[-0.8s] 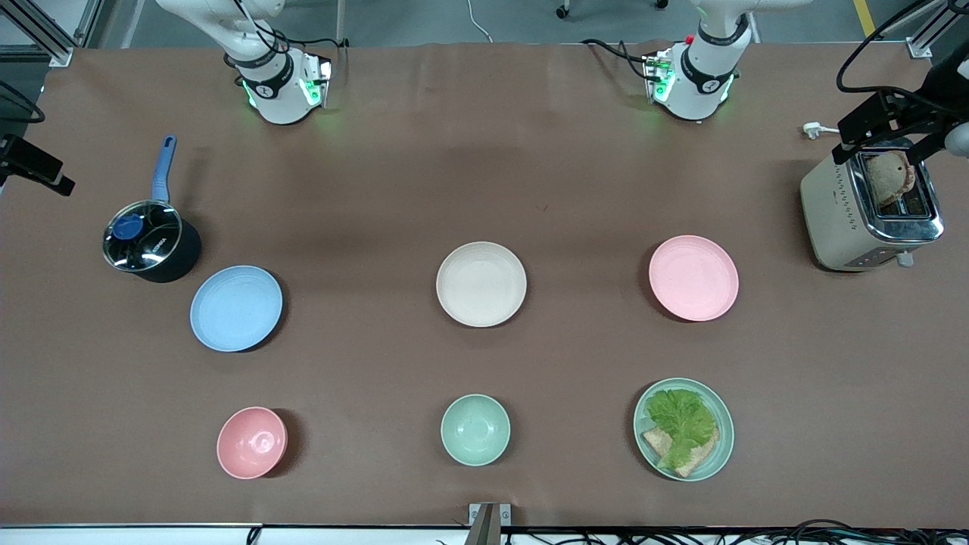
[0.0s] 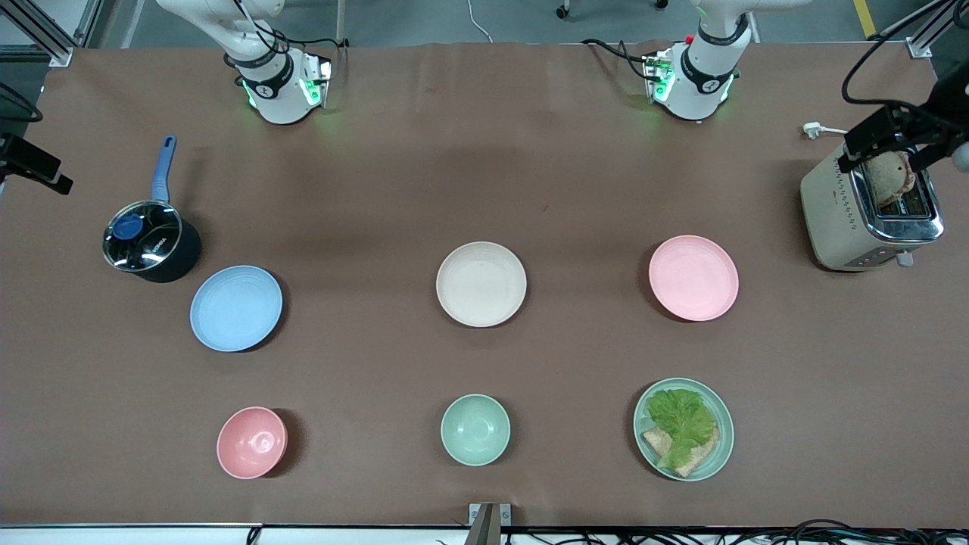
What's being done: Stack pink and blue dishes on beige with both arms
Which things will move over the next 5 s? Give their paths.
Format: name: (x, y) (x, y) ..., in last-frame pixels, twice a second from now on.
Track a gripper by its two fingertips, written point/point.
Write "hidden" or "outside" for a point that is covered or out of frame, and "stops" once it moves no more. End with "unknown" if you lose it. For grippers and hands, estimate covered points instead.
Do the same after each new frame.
pink plate: (693, 279) (693, 279) (693, 279) (693, 279) (692, 280) (690, 284) (631, 285) (553, 286) (493, 284) (488, 283) (483, 282)
blue plate: (236, 307) (236, 307) (236, 307) (236, 307) (237, 308) (239, 309) (218, 309) (198, 310) (240, 313) (328, 300) (416, 287)
robot's left gripper: (842, 168)/(907, 167) (810, 240)/(862, 244) (757, 276)/(797, 282) (729, 278)/(762, 284) (718, 281)/(743, 285) (723, 286)/(732, 288) (708, 296)/(709, 296) (592, 284)/(594, 285) (530, 272)/(532, 272) (517, 272)/(530, 270) (581, 290)/(626, 286)
robot's right gripper: (5, 182)/(68, 188) (62, 252)/(114, 248) (131, 303)/(168, 295) (170, 315)/(201, 306) (190, 318)/(215, 310) (202, 316)/(210, 314) (174, 317)/(175, 316) (151, 315)/(152, 315) (189, 314)/(191, 314) (294, 300)/(295, 300) (377, 282)/(379, 282)

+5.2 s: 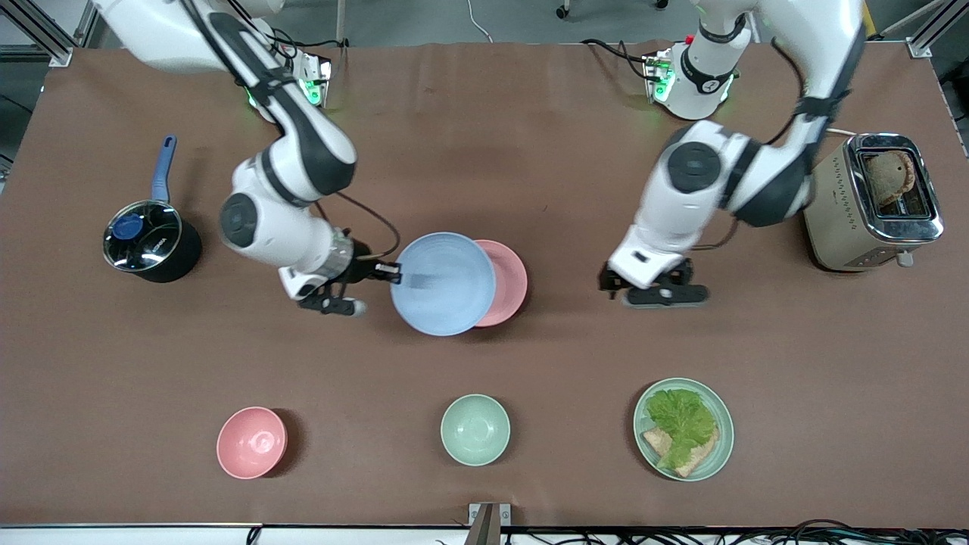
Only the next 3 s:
blue plate: (444, 283) (475, 278) stops
robot's left gripper: (612, 294)/(659, 293) (734, 271)/(789, 276) (859, 217)/(930, 219) (888, 181)/(964, 181) (893, 174)/(964, 174) stops
robot's right gripper: (398, 278)/(399, 278) (435, 272)/(437, 272) (438, 272)/(441, 273) (412, 279)/(431, 281) (232, 273)/(274, 284) (56, 223)/(107, 237) outside/(48, 197)

